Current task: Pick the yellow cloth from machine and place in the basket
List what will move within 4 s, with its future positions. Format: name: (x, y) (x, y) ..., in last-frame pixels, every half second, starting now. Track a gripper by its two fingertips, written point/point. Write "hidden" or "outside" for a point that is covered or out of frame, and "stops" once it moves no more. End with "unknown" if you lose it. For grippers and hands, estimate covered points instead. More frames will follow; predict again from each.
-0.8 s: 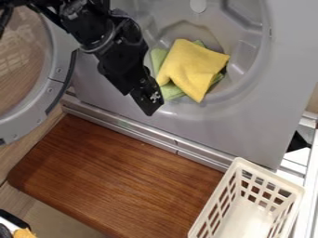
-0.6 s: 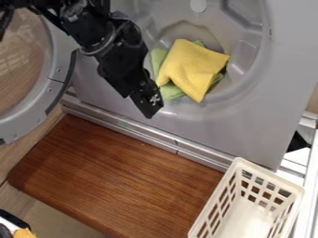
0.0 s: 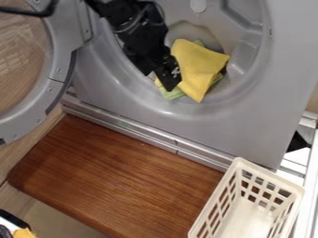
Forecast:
yellow cloth: (193, 67) (194, 69) (196, 70) (199, 68) (202, 63) (233, 129) (262, 191) (261, 202) (260, 213)
black robot gripper: (164, 88)/(178, 79) (178, 86)/(191, 75) (187, 83)/(200, 72) (188, 75)/(200, 66) (189, 62)/(200, 53) (232, 131)/(243, 124) (252, 192)/(269, 188) (251, 198)/(270, 204) (250, 205)/(272, 219)

